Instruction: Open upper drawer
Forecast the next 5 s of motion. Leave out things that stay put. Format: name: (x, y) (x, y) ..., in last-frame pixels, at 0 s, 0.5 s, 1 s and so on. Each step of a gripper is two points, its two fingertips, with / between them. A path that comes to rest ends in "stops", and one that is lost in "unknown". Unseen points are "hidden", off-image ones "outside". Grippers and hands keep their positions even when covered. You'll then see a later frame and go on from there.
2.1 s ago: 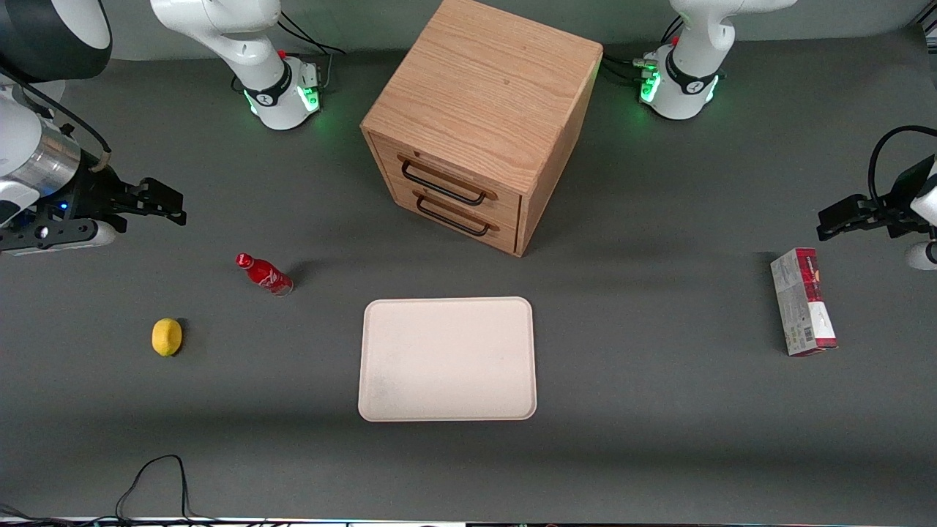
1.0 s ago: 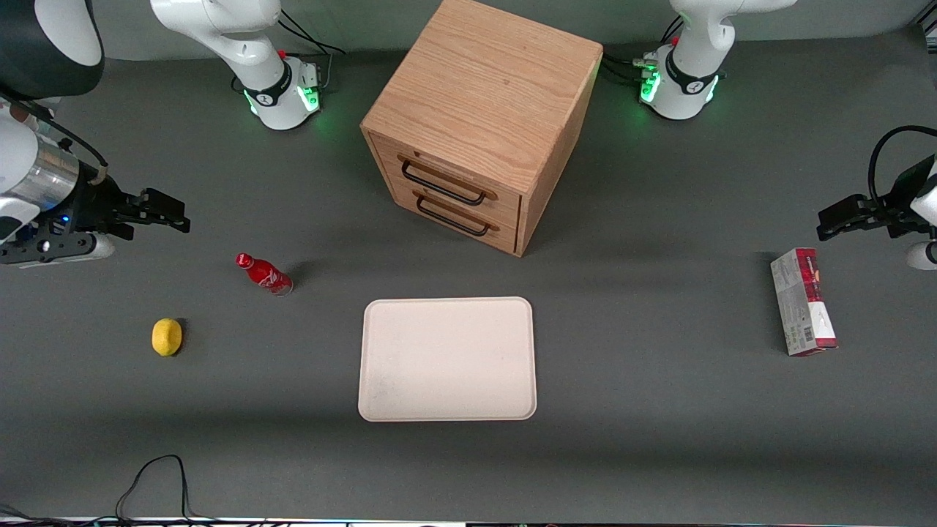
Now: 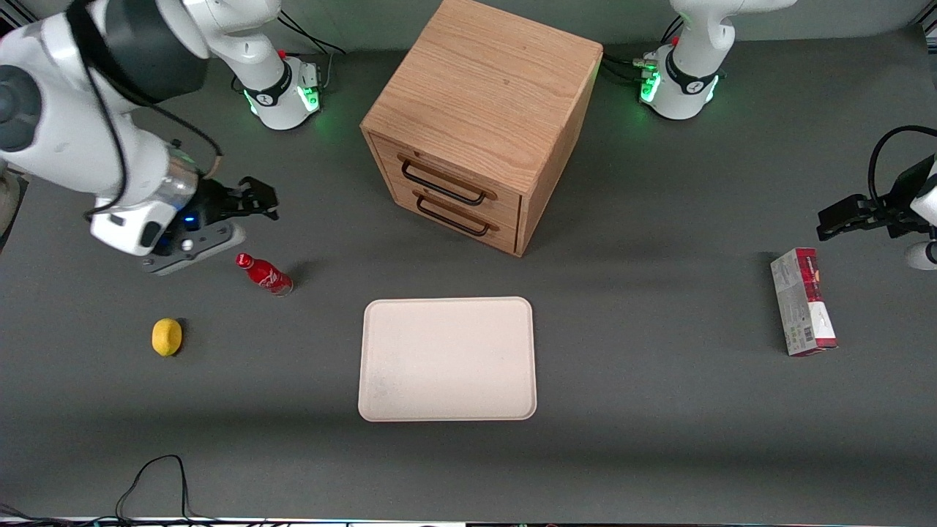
gripper: (224, 236)/(273, 216) (306, 231)/(351, 202) (348, 225)/(386, 190) (381, 223)/(414, 186) (400, 223)/(428, 183) (411, 216)/(435, 174) (412, 220)/(436, 179) (412, 221)/(436, 181) (414, 224)/(438, 185) (416, 226)/(439, 186) (415, 234)/(438, 195)

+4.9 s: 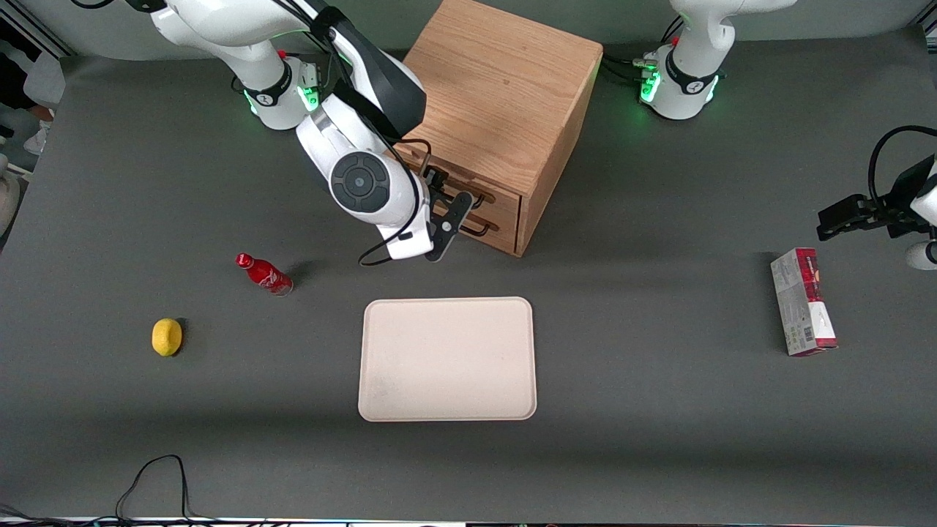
upper wooden drawer with black handle: (470, 129) (466, 135) (463, 141) (460, 148) (455, 156) (451, 164) (446, 173) (441, 182) (436, 192) (430, 204) (426, 211)
gripper: (416, 229)/(439, 190) (413, 240)/(436, 202) (410, 243)/(433, 205) (403, 250)/(428, 211) (397, 257)/(422, 218) (392, 264)/(417, 225) (382, 277)/(409, 238) (380, 289)/(408, 251) (374, 303)/(403, 266) (365, 316)/(395, 279) (361, 321)/(391, 285)

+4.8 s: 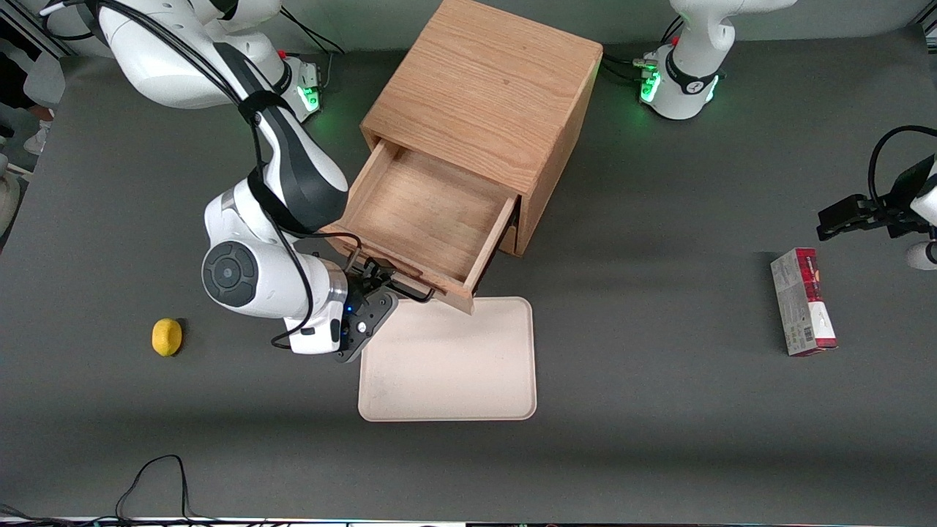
upper wooden drawer with black handle: (427, 209) (425, 214) (422, 218) (420, 223) (417, 228) (414, 234) stops
gripper: (362, 320)/(392, 283) (359, 324)/(389, 287) (356, 330)/(387, 293) (352, 336)/(382, 300) (350, 344)/(381, 307) (345, 350)/(377, 314) (339, 354)/(372, 319) (334, 349)/(366, 313) (298, 318)/(331, 278) (232, 248)/(272, 208) (170, 197)/(220, 178)

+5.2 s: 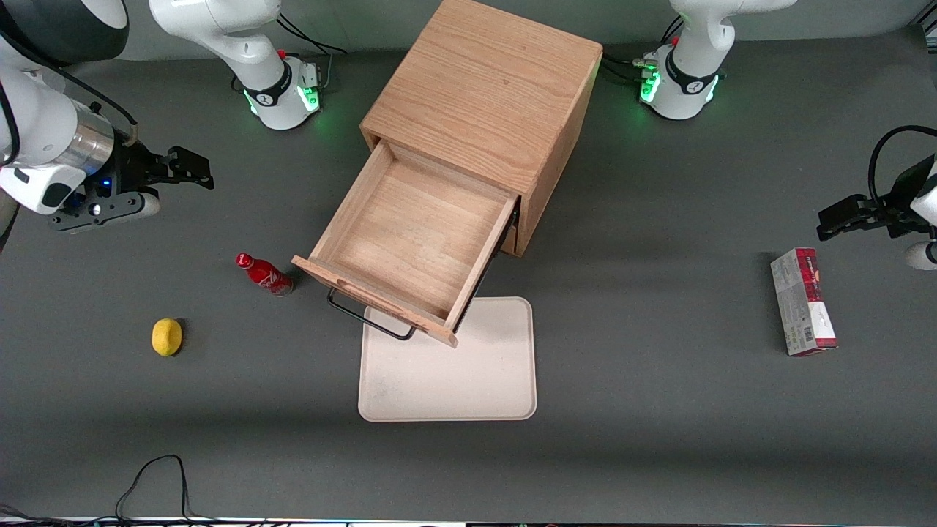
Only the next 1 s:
gripper: (159, 197)/(210, 184) (137, 206)/(188, 196) (132, 194)/(183, 185)

